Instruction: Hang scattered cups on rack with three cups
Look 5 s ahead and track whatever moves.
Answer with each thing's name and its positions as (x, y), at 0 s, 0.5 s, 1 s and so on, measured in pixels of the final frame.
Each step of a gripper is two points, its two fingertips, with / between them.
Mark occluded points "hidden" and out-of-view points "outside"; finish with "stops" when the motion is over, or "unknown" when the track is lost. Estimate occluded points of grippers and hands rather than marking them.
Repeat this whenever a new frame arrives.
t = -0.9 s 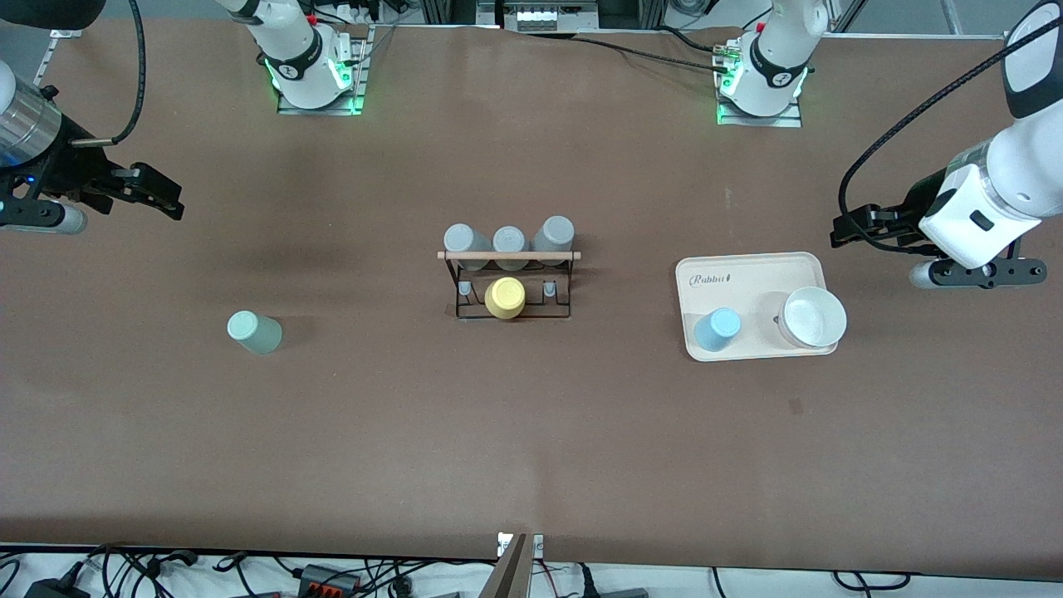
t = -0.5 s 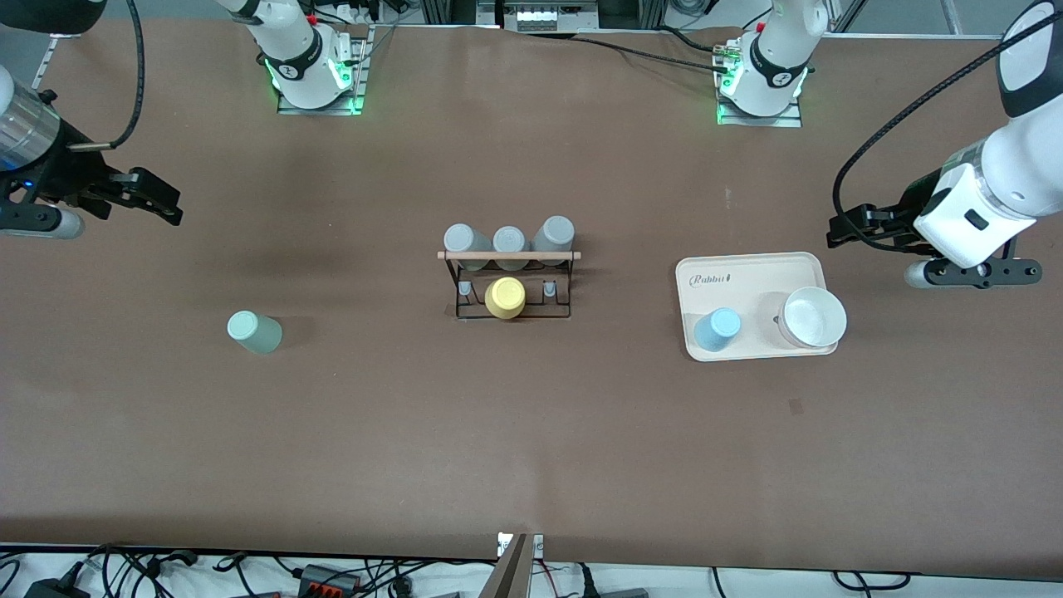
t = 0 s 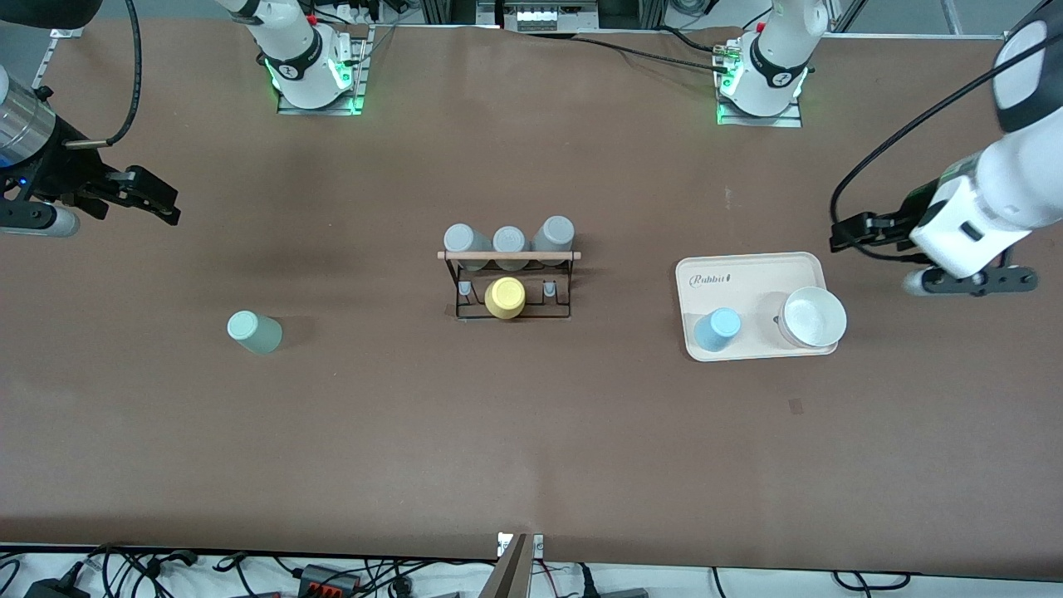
pale green cup: (254, 331) (254, 331) (254, 331) (254, 331) (254, 331) (254, 331) (257, 330) (265, 330) (273, 329) (288, 326) (329, 316)
robot's left gripper: (832, 247)/(894, 246) (749, 316)/(800, 319) (694, 317)/(740, 325) (698, 319)/(744, 326) (708, 324)/(740, 330) (699, 325)/(730, 332) (645, 312)/(680, 322) (568, 300)/(605, 299) (544, 289)/(579, 284) (535, 281)/(569, 277) (536, 283)/(569, 279)
robot's right gripper: (107, 214)/(173, 220) (113, 215)/(179, 220) (133, 220)/(198, 224) (167, 252)/(227, 255) (198, 308)/(251, 310) (206, 326)/(255, 326) (216, 325)/(263, 324) (226, 326)/(258, 324) (232, 329)/(264, 326) (254, 321)/(288, 318) (290, 308)/(326, 305)

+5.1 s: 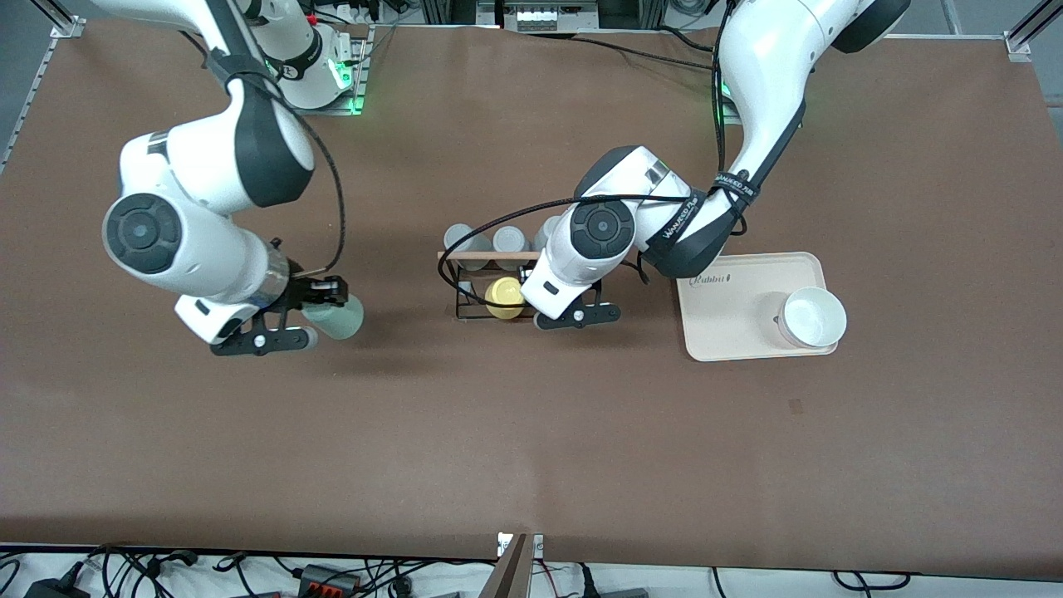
pale green cup: (335, 314) (391, 311) (438, 306) (459, 301) stops
robot's left gripper: (535, 282)/(568, 278) (561, 311)/(609, 301) (708, 345)/(760, 330) (807, 303)/(864, 282) (780, 263)/(839, 250) (829, 257)/(887, 242) (831, 244)/(890, 229) stops
robot's right gripper: (300, 305)/(336, 302) (360, 296)/(396, 297) (412, 290)/(448, 293) (432, 283)/(466, 286) (439, 287)/(472, 290) (444, 290)/(476, 293) (448, 291)/(480, 294) (432, 292)/(482, 297) (374, 301)/(430, 306) (233, 296)/(293, 305) (135, 257)/(199, 265)

